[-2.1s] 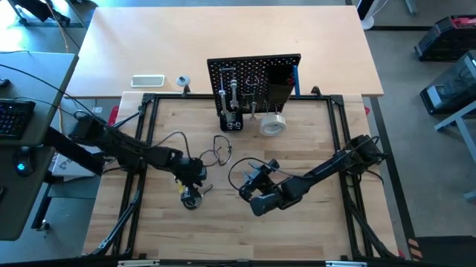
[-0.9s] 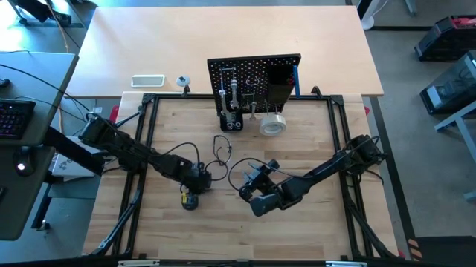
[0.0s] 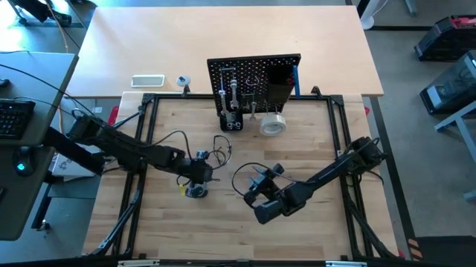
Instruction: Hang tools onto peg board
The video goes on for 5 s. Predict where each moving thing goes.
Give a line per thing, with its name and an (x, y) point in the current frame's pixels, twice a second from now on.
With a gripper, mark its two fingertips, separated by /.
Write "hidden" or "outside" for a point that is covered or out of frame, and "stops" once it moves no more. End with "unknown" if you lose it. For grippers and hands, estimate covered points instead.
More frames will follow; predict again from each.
tape measure with strap: (197, 191) (222, 165) (229, 145) (226, 137) (225, 131) (222, 130) (220, 128) (220, 123) stops
robot's left gripper: (211, 179)/(211, 179) (221, 162)/(221, 162) (229, 140)/(229, 140) (230, 123)/(230, 123) (228, 113)/(228, 113) (228, 115)/(228, 115) (223, 113)/(223, 113) (221, 111)/(221, 111) (222, 112)/(222, 112) (223, 112)/(223, 112) (220, 108)/(220, 108)
robot's right gripper: (246, 173)/(252, 167) (248, 177)/(254, 171) (250, 181)/(256, 174) (251, 183)/(256, 176) (255, 190)/(260, 183) stops

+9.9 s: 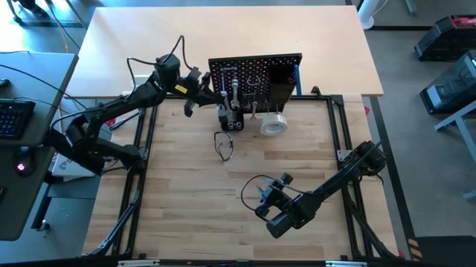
robot's left gripper: (222, 102)/(222, 102) (223, 97)/(223, 97) (224, 96)/(224, 96) (225, 94)/(225, 94) (226, 93)/(225, 96) (225, 95)/(224, 99) (217, 104)/(216, 109) (210, 116)/(210, 122) (211, 138)/(210, 143) (208, 155)/(207, 160) (209, 162)/(208, 168)
robot's right gripper: (257, 185)/(262, 178) (257, 185)/(262, 179) (257, 185)/(262, 178) (257, 185)/(262, 178) (257, 185)/(262, 178) (257, 186)/(262, 179) (257, 186)/(262, 179) (257, 184)/(262, 177) (256, 184)/(261, 177) (253, 179)/(259, 173) (246, 174)/(252, 168)

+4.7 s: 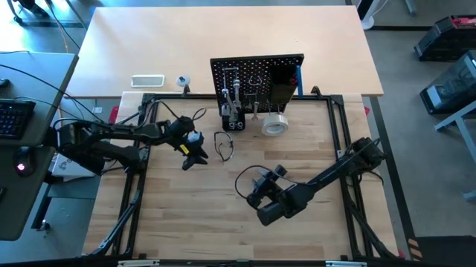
clear safety glasses: (224, 146) (224, 146) (224, 146) (224, 146) (224, 147) (225, 147) (225, 150) (226, 155) (224, 169) (231, 166) (237, 162)
robot's left gripper: (208, 158)/(207, 163) (209, 162)/(208, 168) (214, 156)/(214, 163) (216, 155)/(216, 162) (218, 150)/(219, 157) (221, 151)/(221, 158) (223, 150)/(223, 157) (225, 157)/(224, 164) (223, 160)/(222, 168) (216, 153)/(216, 161) (214, 153)/(214, 160)
robot's right gripper: (251, 177)/(257, 171) (245, 172)/(250, 166) (237, 177)/(241, 171) (233, 170)/(238, 164) (230, 156)/(235, 150) (228, 150)/(233, 145) (233, 151)/(237, 147) (234, 156)/(235, 155) (236, 164)/(236, 164) (237, 169)/(237, 168) (239, 161)/(239, 160)

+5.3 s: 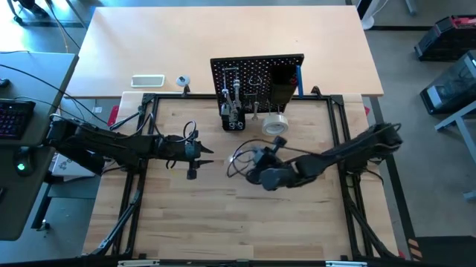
clear safety glasses: (241, 160) (258, 123) (273, 91) (284, 72) (289, 65) (289, 66) (289, 66) (289, 67) (288, 69) stops
robot's right gripper: (250, 148)/(250, 147) (271, 111)/(271, 110) (290, 78)/(290, 77) (299, 61)/(299, 61) (307, 54)/(308, 54) (309, 52)/(310, 52) (304, 55)/(305, 54) (304, 58)/(308, 53) (298, 64)/(305, 57) (292, 70)/(299, 62) (287, 79)/(293, 71)

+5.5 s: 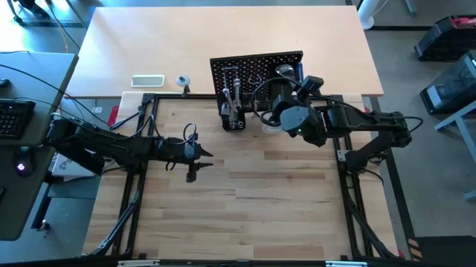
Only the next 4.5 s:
robot's left gripper: (213, 156)/(213, 164) (213, 157)/(213, 164) (213, 157)/(213, 164) (213, 157)/(213, 164) (213, 157)/(213, 164) (213, 157)/(213, 164) (213, 157)/(213, 164) (214, 154)/(214, 162) (214, 149)/(215, 157) (200, 132)/(201, 140)
robot's right gripper: (283, 86)/(289, 78) (284, 87)/(290, 78) (282, 92)/(289, 83) (280, 102)/(286, 94) (281, 118)/(288, 109) (288, 137)/(293, 128) (293, 145)/(298, 137) (294, 149)/(299, 141) (291, 146)/(293, 138) (307, 138)/(309, 130)

